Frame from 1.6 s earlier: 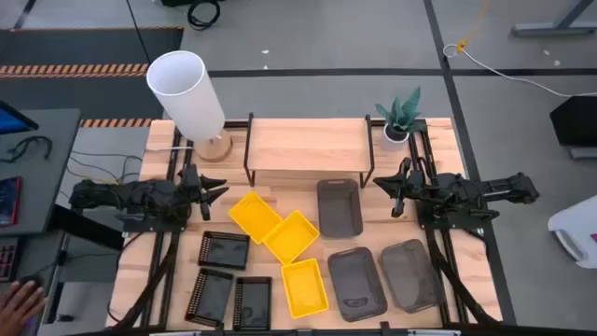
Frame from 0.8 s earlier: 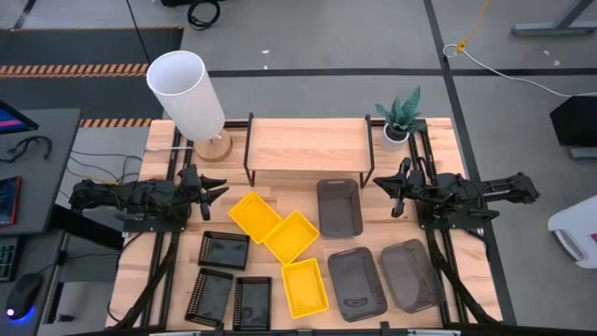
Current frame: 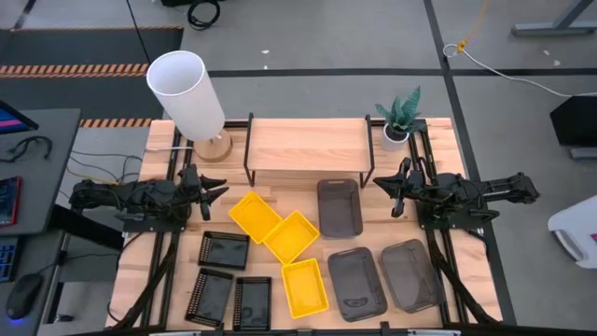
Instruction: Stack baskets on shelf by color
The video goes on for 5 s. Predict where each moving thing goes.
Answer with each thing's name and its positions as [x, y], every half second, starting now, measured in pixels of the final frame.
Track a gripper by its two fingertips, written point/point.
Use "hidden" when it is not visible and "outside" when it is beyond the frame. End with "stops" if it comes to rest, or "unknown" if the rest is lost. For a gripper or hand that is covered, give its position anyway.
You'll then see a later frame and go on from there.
robot's right gripper: [373, 180]/[373, 180] [373, 180]/[373, 180] [373, 181]/[373, 180] [386, 161]/[386, 160] [378, 169]/[378, 168] [399, 144]/[399, 144] [368, 164]/[368, 164] [378, 194]/[378, 194] [393, 223]/[395, 218] [399, 238]/[399, 228] [394, 248]/[392, 236]

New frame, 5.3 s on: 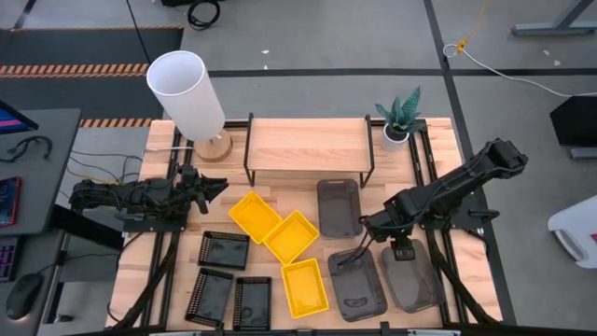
gray translucent basket: [411, 275] [411, 273] [409, 270] [406, 269] [403, 269] [402, 269] [404, 269] [406, 269] [402, 261] [399, 254] [388, 247]
robot's right gripper: [399, 251]/[398, 240] [396, 247]/[394, 237] [396, 247]/[395, 241] [396, 250]/[395, 243] [396, 246]/[396, 241] [395, 242]/[395, 242] [398, 245]/[398, 245] [398, 243]/[398, 243] [393, 234]/[393, 234] [388, 227]/[388, 227] [378, 213]/[378, 213]

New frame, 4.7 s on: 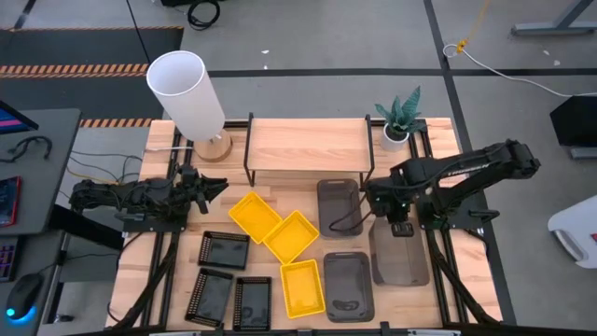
gray translucent basket: [398, 251] [382, 244] [365, 236] [361, 249] [362, 269] [355, 270] [357, 273] [356, 279] [354, 283] stops
robot's right gripper: [391, 225]/[391, 225] [368, 205]/[368, 205] [357, 203]/[357, 203] [352, 216]/[352, 216] [353, 239]/[353, 239] [347, 237]/[347, 237] [351, 242]/[351, 242] [351, 253]/[351, 253] [351, 254]/[351, 253] [357, 254]/[356, 244] [340, 242]/[339, 232]

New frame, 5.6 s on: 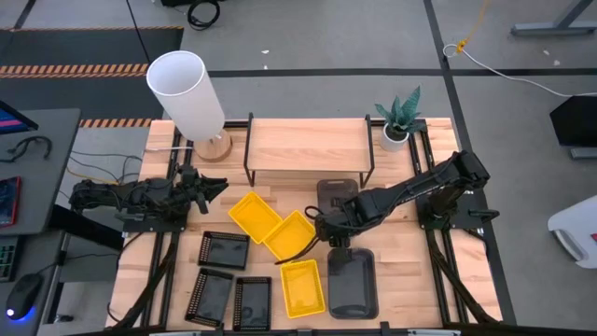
gray translucent basket: [340, 208] [340, 208] [340, 208] [340, 208] [339, 210] [338, 213] [337, 213] [336, 213] [336, 214] [344, 236] [351, 257]
robot's right gripper: [331, 242]/[331, 232] [333, 239]/[333, 229] [339, 242]/[339, 233] [349, 243]/[348, 235] [351, 241]/[351, 241] [351, 246]/[351, 246] [350, 244]/[350, 244] [349, 241]/[349, 240] [351, 246]/[351, 246] [363, 268]/[363, 268] [381, 295]/[381, 294]

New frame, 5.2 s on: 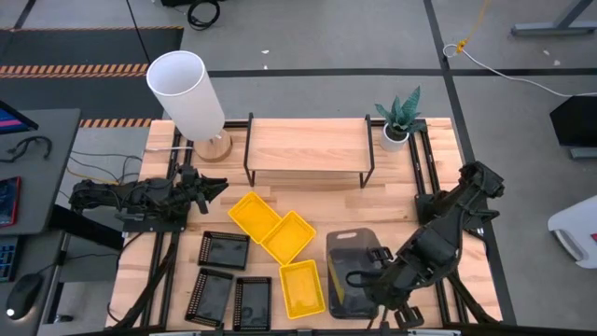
gray translucent basket: [353, 284] [353, 284] [356, 279] [356, 273] [355, 267] stops
gray translucent basket: [353, 285] [353, 285] [356, 279] [356, 274] [355, 268] stops
robot's right gripper: [385, 304]/[385, 303] [385, 310]/[385, 309] [380, 310]/[380, 310] [376, 303]/[376, 301] [376, 305]/[373, 294] [360, 279]/[357, 264] [355, 264]/[353, 252] [354, 271]/[354, 259] [359, 256]/[360, 246] [349, 269]/[349, 257] [348, 268]/[348, 257]

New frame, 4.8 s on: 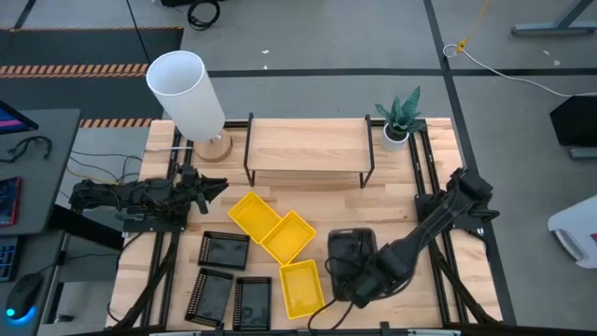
gray translucent basket: [354, 264] [355, 265] [355, 266] [355, 265] [354, 262] [353, 261] [353, 249] [354, 236] [354, 217] [354, 189] [354, 160]
gray translucent basket: [354, 265] [355, 266] [355, 266] [355, 265] [354, 262] [353, 261] [353, 249] [354, 237] [354, 218] [354, 190] [354, 161]
gray translucent basket: [354, 263] [355, 264] [355, 265] [355, 264] [354, 261] [353, 260] [353, 248] [354, 235] [355, 216] [355, 187] [355, 158]
robot's right gripper: [347, 267]/[348, 257] [349, 257]/[350, 246] [344, 243]/[342, 229] [346, 243]/[343, 228] [348, 236]/[347, 229] [347, 236]/[347, 235] [346, 231]/[346, 231] [347, 223]/[347, 223] [345, 190]/[345, 190] [349, 159]/[349, 158] [352, 134]/[352, 134]

